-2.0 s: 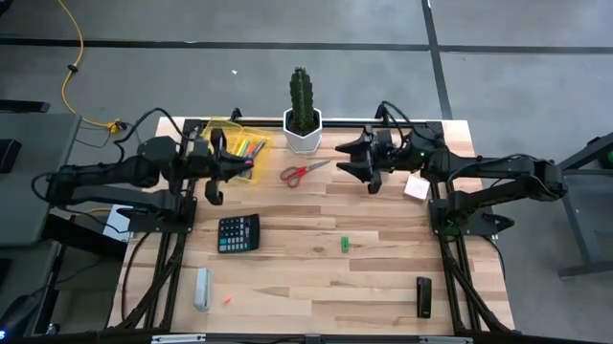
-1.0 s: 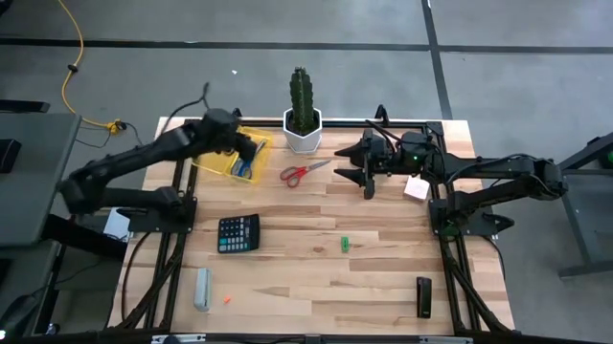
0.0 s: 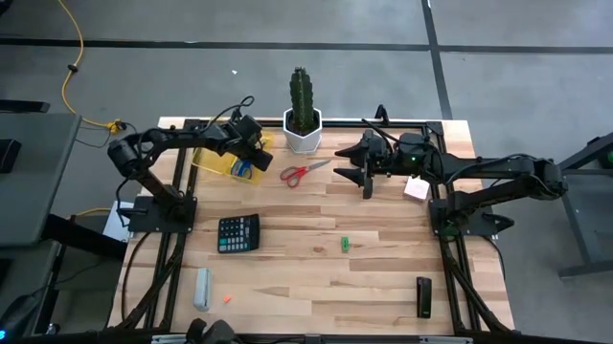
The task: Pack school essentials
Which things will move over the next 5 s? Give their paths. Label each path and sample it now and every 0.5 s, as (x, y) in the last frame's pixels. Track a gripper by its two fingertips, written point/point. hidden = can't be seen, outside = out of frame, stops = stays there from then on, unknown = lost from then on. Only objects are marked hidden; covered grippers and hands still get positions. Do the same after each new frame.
robot's left gripper: (255, 155)/(260, 159) (263, 114)/(270, 121) (266, 143)/(266, 154) (267, 151)/(268, 162) stops
robot's right gripper: (334, 170)/(335, 155) (334, 170)/(335, 155) (334, 169)/(335, 154) (334, 168)/(335, 154) (335, 188)/(338, 182) (346, 229)/(355, 227) (339, 240)/(353, 237) (339, 242)/(353, 242) (345, 243)/(351, 243) (353, 233)/(357, 232) (361, 221)/(364, 219)

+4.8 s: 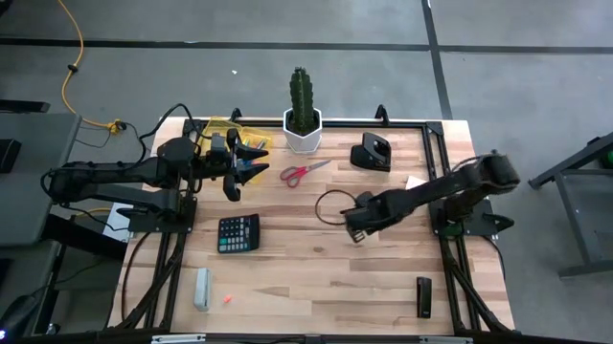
small green eraser: hidden (341, 192) (335, 176) (330, 167) (316, 161) (314, 154) (314, 152) (314, 152) (314, 152) (309, 155) (296, 154)
robot's left gripper: (269, 154)/(269, 165) (269, 154)/(270, 165) (283, 170)/(283, 181) (286, 168)/(286, 178) (311, 161)/(315, 173) (312, 156)/(316, 168) (309, 147)/(315, 159) (311, 148)/(317, 160) (313, 151)/(314, 153) (314, 155)/(314, 155) (285, 153)/(285, 153)
robot's right gripper: (368, 224)/(371, 222) (343, 202)/(345, 199) (334, 177)/(334, 173) (333, 173)/(333, 169) (312, 166)/(312, 162) (313, 155)/(314, 152) (313, 154)/(314, 151) (312, 155)/(314, 153) (313, 155)/(314, 152) (313, 156)/(315, 151) (340, 147)/(346, 131)

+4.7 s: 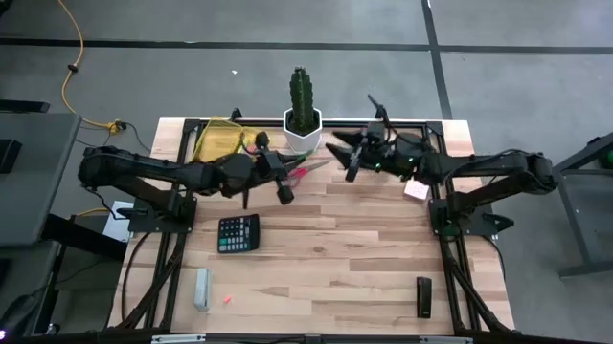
small green eraser: (304, 157) (289, 151) (274, 146) (261, 140) hidden hidden hidden hidden hidden hidden hidden
robot's left gripper: (304, 156)/(304, 156) (271, 164)/(271, 164) (270, 161)/(270, 161) (257, 141)/(257, 141) (260, 153)/(260, 153) (257, 151)/(262, 155) (266, 129)/(274, 135) (280, 154)/(281, 168) (283, 152)/(286, 167) (279, 137)/(287, 147) (284, 156)/(292, 162)
robot's right gripper: (325, 146)/(331, 136) (349, 166)/(348, 147) (349, 171)/(347, 152) (347, 166)/(347, 148) (346, 168)/(347, 151) stops

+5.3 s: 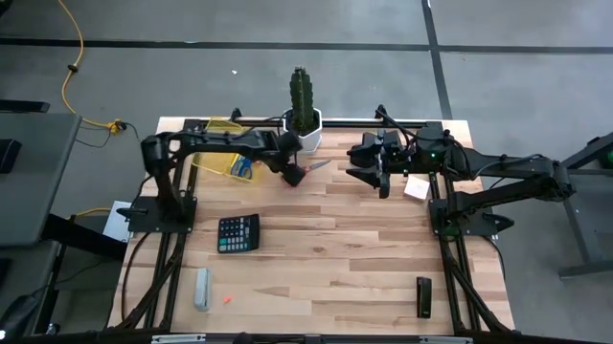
red-handled scissors: (302, 172) (302, 172) (302, 172) (302, 172) (303, 177) (305, 194) (286, 191) (267, 177) (266, 175) (264, 171) (252, 155)
robot's left gripper: (283, 167)/(291, 173) (281, 168)/(289, 175) (284, 170)/(290, 175) (283, 171)/(289, 176) (284, 176)/(285, 176) (291, 190)/(291, 191) (280, 194)/(280, 194) (269, 167)/(269, 168) (269, 167)/(269, 168) (269, 167)/(269, 167) (238, 157)/(238, 157)

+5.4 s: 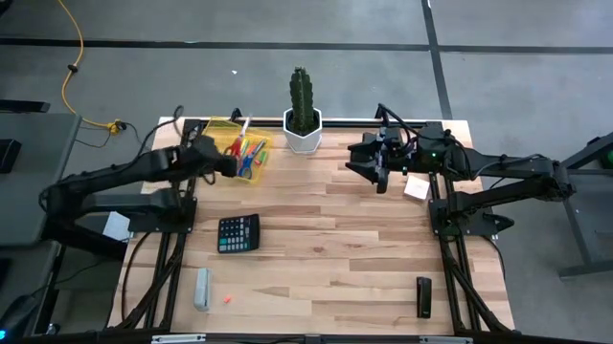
red-handled scissors: (237, 142) (249, 154) (250, 156) stops
robot's left gripper: (224, 157)/(224, 157) (235, 162)/(235, 162) (235, 165)/(237, 166) (237, 150)/(245, 153) (251, 113)/(255, 120) (257, 148)/(257, 161) stops
robot's right gripper: (346, 164)/(348, 150) (346, 168)/(348, 153) (346, 169)/(348, 154) (346, 169)/(348, 154) (346, 169)/(348, 153) (346, 170)/(348, 154) (354, 176)/(362, 165) (397, 198)/(407, 185) (404, 198)/(413, 184) (409, 200)/(417, 188) (414, 193)/(415, 192)

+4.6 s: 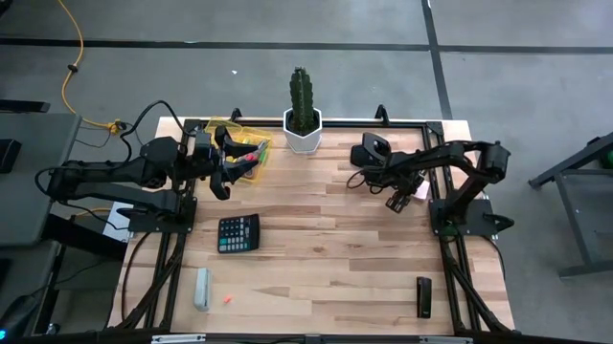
robot's right gripper: (410, 198)/(417, 188) (415, 193)/(415, 193) (402, 197)/(402, 197) (417, 202)/(419, 199) (421, 203)/(426, 194) (420, 199)/(424, 192) (423, 196)/(424, 194) (420, 197)/(420, 197) (395, 210)/(395, 210) (397, 197)/(397, 197) (413, 179)/(413, 179)

